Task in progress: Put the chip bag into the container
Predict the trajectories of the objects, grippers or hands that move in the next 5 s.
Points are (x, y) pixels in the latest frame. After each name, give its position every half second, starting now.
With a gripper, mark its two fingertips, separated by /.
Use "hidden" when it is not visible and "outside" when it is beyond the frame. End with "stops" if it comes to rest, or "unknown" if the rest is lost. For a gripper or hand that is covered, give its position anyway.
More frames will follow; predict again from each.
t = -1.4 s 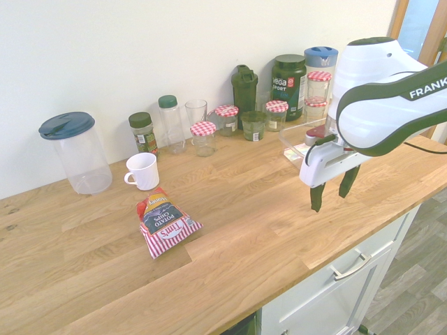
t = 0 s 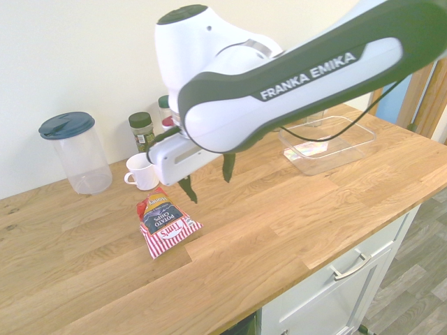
red striped potato chip bag: (166, 223) (165, 223) (162, 223) (159, 222) (161, 221) (161, 216) (158, 211) (174, 178) (249, 139) (316, 118) (340, 117)
robot gripper: (196, 203)/(228, 182) (150, 200)/(182, 179) (144, 208)/(174, 189) (139, 212)/(170, 193) (146, 210)/(169, 197) (154, 209)/(166, 200) (155, 205)/(160, 201) (172, 170)/(176, 168) (246, 132)/(249, 129) (312, 110)/(315, 108) (335, 109)/(338, 108)

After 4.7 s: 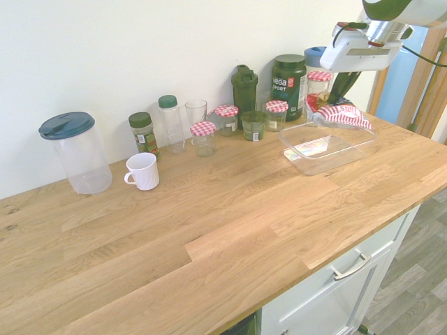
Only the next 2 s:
red striped potato chip bag: (335, 113) (342, 120) (337, 132) (335, 137) (332, 142)
robot gripper: (331, 105)/(335, 103) (337, 112)/(340, 110) (332, 125)/(336, 123) (330, 131)/(334, 128) (328, 135)/(333, 132)

